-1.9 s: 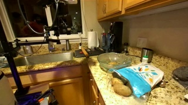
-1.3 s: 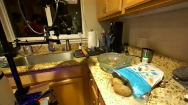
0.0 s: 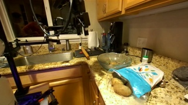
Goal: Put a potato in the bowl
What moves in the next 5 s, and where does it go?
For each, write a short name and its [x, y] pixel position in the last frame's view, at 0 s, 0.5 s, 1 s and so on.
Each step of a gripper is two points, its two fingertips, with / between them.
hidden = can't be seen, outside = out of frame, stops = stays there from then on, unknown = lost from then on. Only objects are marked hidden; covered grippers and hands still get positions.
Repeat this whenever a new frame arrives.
gripper: [87, 35]/[80, 35] [88, 35]/[81, 35] [93, 37]/[86, 37] [100, 44]/[96, 42] [104, 49]/[100, 46] [105, 56]/[101, 52] [108, 67]/[104, 61] [115, 77]/[111, 68] [119, 87]/[115, 76] [117, 94]/[115, 81] [121, 93]/[118, 81]

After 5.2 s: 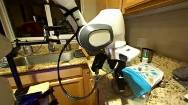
gripper: [122, 93]/[119, 80] [123, 93]/[120, 80] [122, 92]/[120, 80] [122, 92]/[120, 79] [126, 96]/[124, 83] [127, 96]/[125, 84] [126, 95]/[125, 82] [124, 95]/[124, 83] [123, 98]/[123, 85] [123, 97]/[123, 89] [123, 97]/[123, 89]

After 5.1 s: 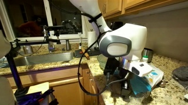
large brown potato: [120, 88] [119, 84] [118, 79] [119, 64] [117, 54] [114, 47] [115, 42] [119, 44] [116, 50] [114, 54] [113, 58]
gripper: [123, 96]/[123, 89] [121, 87]/[120, 81] [122, 82]/[119, 77] [126, 67]/[123, 63] [122, 56]/[118, 53] [120, 49]/[115, 47] [120, 45]/[114, 44] [124, 47]/[117, 46] [119, 53]/[113, 51] [117, 59]/[111, 57] [116, 62]/[110, 61]

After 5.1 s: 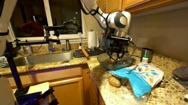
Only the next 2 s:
large brown potato: [112, 59] [113, 60] [114, 60] [114, 62] [114, 63]
gripper: [116, 63]/[110, 61] [117, 63]/[111, 61] [117, 64]/[111, 63] [118, 65]/[111, 64] [120, 64]/[109, 62]

